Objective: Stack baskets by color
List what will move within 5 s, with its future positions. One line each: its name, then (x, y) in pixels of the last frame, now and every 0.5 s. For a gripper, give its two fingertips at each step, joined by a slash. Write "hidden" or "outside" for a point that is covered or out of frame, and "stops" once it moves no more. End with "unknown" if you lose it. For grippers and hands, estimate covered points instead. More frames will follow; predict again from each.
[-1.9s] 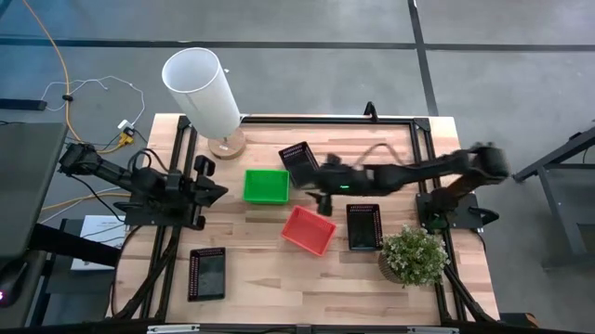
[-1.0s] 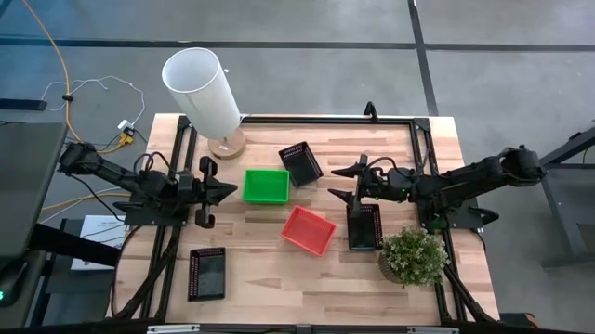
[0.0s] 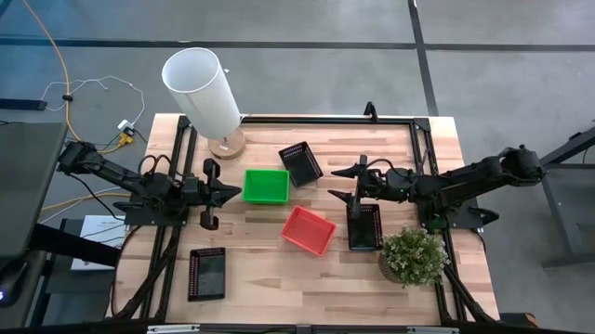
black plastic basket: (206, 274) (206, 274) (206, 274) (206, 274) (206, 274) (206, 274) (206, 276) (206, 277) (217, 271) (246, 235) (284, 181)
robot's left gripper: (241, 190)/(241, 190) (241, 189)/(241, 189) (256, 195)/(256, 202) (247, 231)/(245, 249) (223, 245)/(222, 262) (214, 240)/(213, 257) (214, 244)/(213, 260) (210, 252)/(209, 259) (214, 257)/(214, 257) (246, 207)/(246, 207) (274, 151)/(274, 151)
robot's right gripper: (328, 190)/(331, 174) (328, 190)/(331, 175) (328, 191)/(331, 175) (328, 193)/(330, 177) (328, 195)/(330, 179) (328, 196)/(331, 180) (328, 196)/(331, 180) (328, 196)/(331, 180) (328, 196)/(331, 180) (328, 196)/(329, 180) (339, 211)/(334, 192)

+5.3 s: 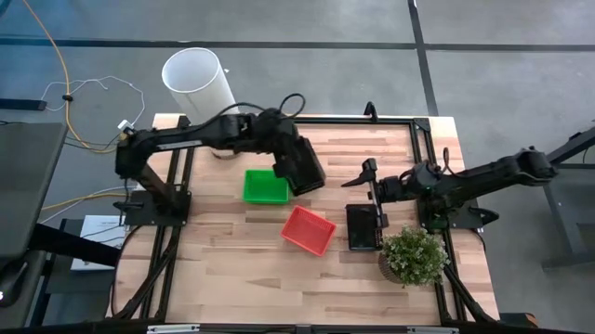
robot's left gripper: (293, 143)/(293, 143) (296, 144)/(296, 144) (291, 143)/(291, 143) (291, 150)/(291, 150) (291, 145)/(293, 152) (304, 137)/(307, 147) (296, 135)/(303, 144) (297, 143)/(298, 143) (295, 149)/(295, 149) (297, 146)/(297, 146) (284, 174)/(284, 174)

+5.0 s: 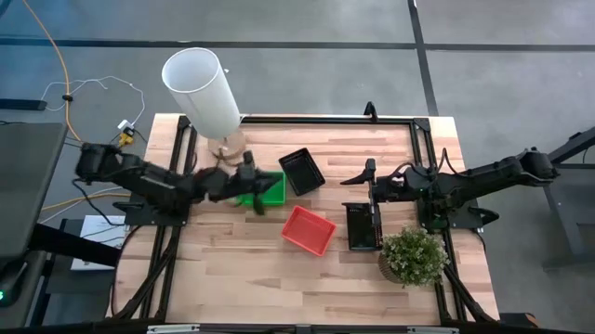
black plastic basket: (364, 227) (364, 227) (364, 227) (364, 227) (364, 227) (365, 224) (364, 226) (363, 228) (363, 228) (358, 224) (341, 208)
robot's left gripper: (284, 174)/(284, 174) (266, 189)/(266, 189) (266, 191)/(266, 191) (266, 191)/(266, 191) (266, 196)/(266, 196) (266, 196)/(266, 196) (266, 198)/(266, 198) (267, 198)/(267, 198) (264, 196)/(264, 196) (251, 186)/(251, 186) (251, 184)/(251, 184)
robot's right gripper: (342, 202)/(340, 184) (341, 200)/(340, 182) (341, 200)/(340, 182) (340, 197)/(341, 180) (350, 212)/(352, 197) (361, 217)/(364, 203) (359, 217)/(362, 203) (358, 216)/(360, 201) (360, 217)/(361, 203) (359, 207)/(359, 206) (340, 182)/(340, 181)

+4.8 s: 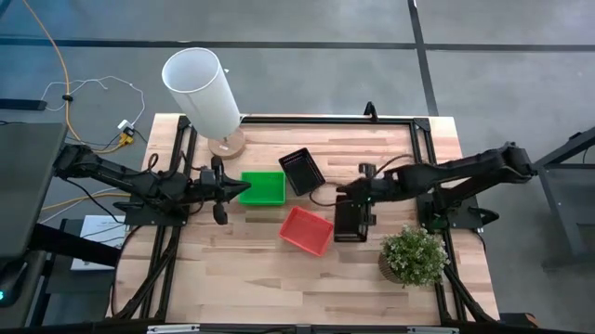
black plastic basket: (302, 172) (302, 172) (303, 172) (308, 173) (315, 178) (316, 179) (316, 179) (314, 179) (316, 182) stops
black plastic basket: (302, 172) (302, 172) (303, 172) (308, 173) (315, 178) (316, 179) (316, 179) (314, 179) (316, 182) stops
black plastic basket: (351, 218) (324, 192) (305, 175) (311, 173) (320, 177) (323, 178) (323, 174) (314, 179) stops
red plastic basket: (306, 231) (293, 229) (287, 228) stops
robot's right gripper: (352, 198)/(352, 197) (323, 159)/(323, 159) (300, 154)/(300, 154) (310, 153)/(310, 153) (316, 157)/(316, 157) (318, 159)/(318, 159) (324, 154)/(324, 154) (310, 159)/(310, 159) (315, 160)/(315, 160) (315, 165)/(315, 164) (318, 164)/(317, 153)

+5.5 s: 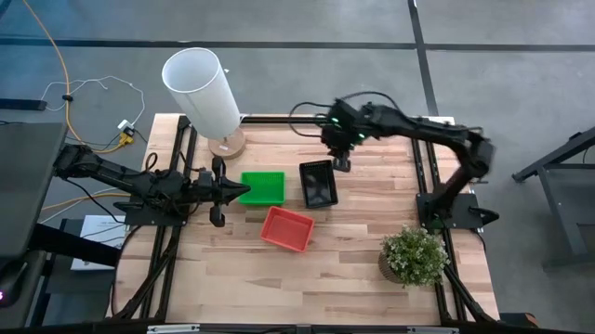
robot's left gripper: (251, 188)/(251, 188) (249, 186)/(249, 186) (249, 185)/(249, 185) (250, 187)/(250, 187) (248, 184)/(248, 184) (247, 179)/(247, 179) (235, 174)/(235, 174) (240, 181)/(240, 181) (236, 186)/(236, 186) stops
robot's right gripper: (329, 155)/(329, 150) (318, 158)/(318, 158) (312, 158)/(312, 158) (315, 159)/(315, 159) (347, 171)/(347, 171) (353, 173)/(353, 173) (351, 173)/(351, 173) (351, 174)/(351, 174) (358, 176)/(358, 176) (383, 171)/(383, 171) (376, 179)/(376, 179)

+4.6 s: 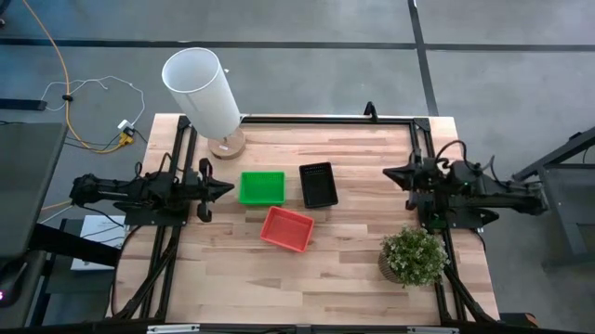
robot's right gripper: (383, 172)/(383, 172) (376, 181)/(376, 181) (374, 186)/(374, 186) stops

